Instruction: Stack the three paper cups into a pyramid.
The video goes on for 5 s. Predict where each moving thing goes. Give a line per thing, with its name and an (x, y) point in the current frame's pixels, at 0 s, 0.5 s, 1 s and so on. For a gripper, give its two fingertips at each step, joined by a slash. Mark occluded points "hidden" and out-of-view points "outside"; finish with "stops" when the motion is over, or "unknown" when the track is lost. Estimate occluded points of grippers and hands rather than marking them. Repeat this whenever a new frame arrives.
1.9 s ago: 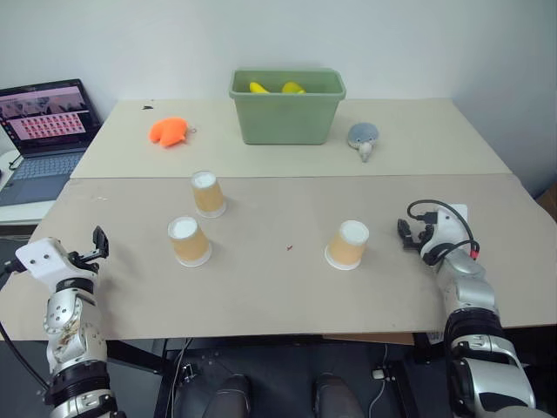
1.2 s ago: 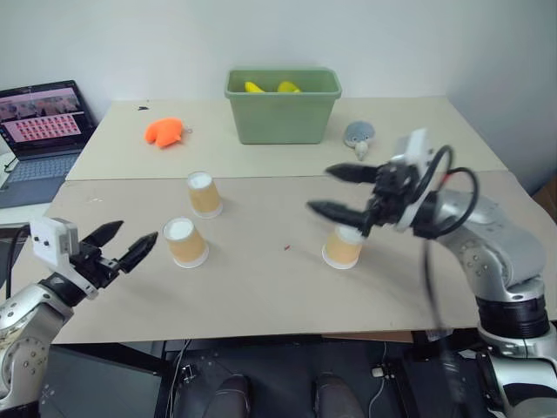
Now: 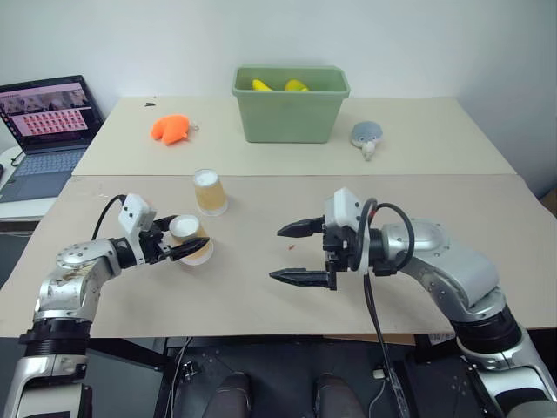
brown paper cup: (191, 239) (206, 233) (245, 237) (275, 240) (276, 240) (277, 240) (278, 240) (278, 240) (275, 240) stops
brown paper cup: (211, 192) (214, 192) (212, 192) (208, 193) (210, 193) (211, 193) (212, 192) (212, 192) (216, 169) (217, 212) (224, 233)
left gripper: (181, 217)/(211, 239) (197, 211)/(222, 228) (247, 214)/(263, 238) (285, 212)/(292, 242) (255, 202)/(269, 223) (225, 192)/(245, 203) (201, 179)/(228, 182) (199, 171)/(228, 173) (209, 142)/(233, 149) (227, 184)/(238, 202) (236, 208)/(245, 229)
right gripper: (277, 233)/(269, 274) (279, 232)/(270, 271) (286, 224)/(272, 262) (290, 219)/(272, 254) (288, 221)/(270, 256) (285, 224)/(268, 258) (284, 226)/(267, 259) (284, 225)/(268, 258) (284, 225)/(267, 257) (288, 226)/(270, 257) (292, 226)/(274, 257)

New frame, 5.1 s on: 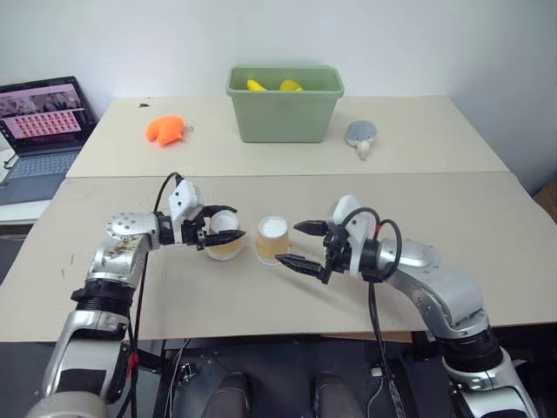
brown paper cup: (272, 240) (279, 240) (284, 243) (284, 243) (278, 243) stops
brown paper cup: (225, 235) (235, 233) (246, 238) (247, 240) (241, 241) stops
brown paper cup: hidden hidden hidden hidden (344, 244) (344, 244) (344, 244) (344, 241) (340, 240) (334, 228) (312, 193)
left gripper: (238, 211)/(246, 233) (246, 208)/(255, 229) (258, 214)/(266, 234) (265, 217)/(275, 245) (252, 201)/(259, 233) (238, 200)/(247, 231) (238, 200)/(248, 231) (236, 201)/(245, 233) (233, 203)/(242, 238) (232, 205)/(240, 242) (231, 208)/(239, 244)
right gripper: (292, 226)/(275, 257) (297, 226)/(278, 255) (298, 225)/(279, 254) (299, 225)/(280, 253) (300, 226)/(281, 254) (344, 185)/(321, 214) (359, 216)/(341, 240) (359, 221)/(340, 244) (352, 218)/(334, 240) (346, 203)/(328, 225) (323, 163)/(307, 192)

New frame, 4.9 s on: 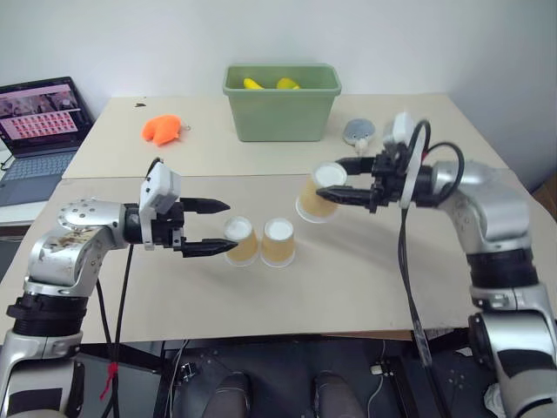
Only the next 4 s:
brown paper cup: (321, 192) (278, 196) (256, 197) (255, 198) (254, 200) (255, 207) (256, 211) stops
left gripper: (231, 207)/(238, 244) (231, 209)/(239, 246) (231, 211)/(239, 248) (230, 210)/(238, 247) (229, 209)/(237, 247) (229, 206)/(237, 244) (230, 205)/(238, 242) (227, 206)/(237, 242) (209, 198)/(229, 226)
right gripper: (333, 163)/(316, 192) (283, 162)/(272, 192) (258, 161)/(249, 191) (257, 164)/(248, 193) (255, 166)/(247, 196) (256, 174)/(248, 204) (257, 180)/(248, 215) (262, 142)/(252, 178) (305, 93)/(284, 118)

